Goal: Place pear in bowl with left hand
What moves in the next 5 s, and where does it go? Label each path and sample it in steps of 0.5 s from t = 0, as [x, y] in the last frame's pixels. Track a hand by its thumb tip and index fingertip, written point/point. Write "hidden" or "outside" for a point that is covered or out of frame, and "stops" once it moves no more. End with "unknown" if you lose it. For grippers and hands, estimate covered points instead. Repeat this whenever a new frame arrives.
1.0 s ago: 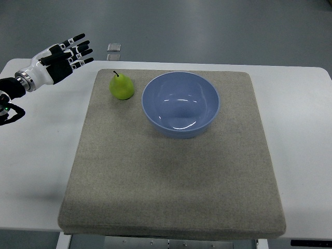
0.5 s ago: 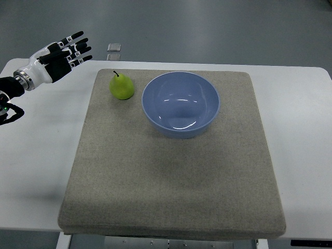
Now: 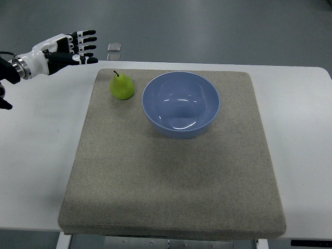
green pear: [122, 87] [122, 87] [122, 87] [122, 87] [123, 87] [122, 89] [122, 75] [153, 79] [181, 90] [185, 102] [184, 109]
white and black five-fingered robot hand: [97, 60]/[95, 32] [95, 81]/[105, 44] [110, 98]/[125, 64] [116, 105]/[131, 72] [118, 105]/[133, 73] [121, 104]/[132, 81] [123, 91]/[133, 70] [152, 97]/[166, 75] [178, 109]/[196, 87] [178, 109]/[199, 77] [169, 88]/[187, 45]

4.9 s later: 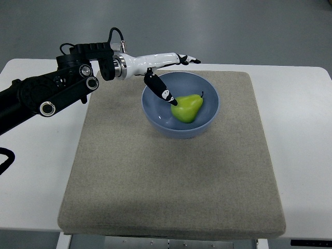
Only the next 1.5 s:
green pear: [187, 108] [175, 114] [172, 116] [172, 116]
white and black five-fingered robot hand: [176, 104]/[200, 62] [150, 46]/[152, 0] [104, 37]/[99, 18] [89, 33]/[90, 20]

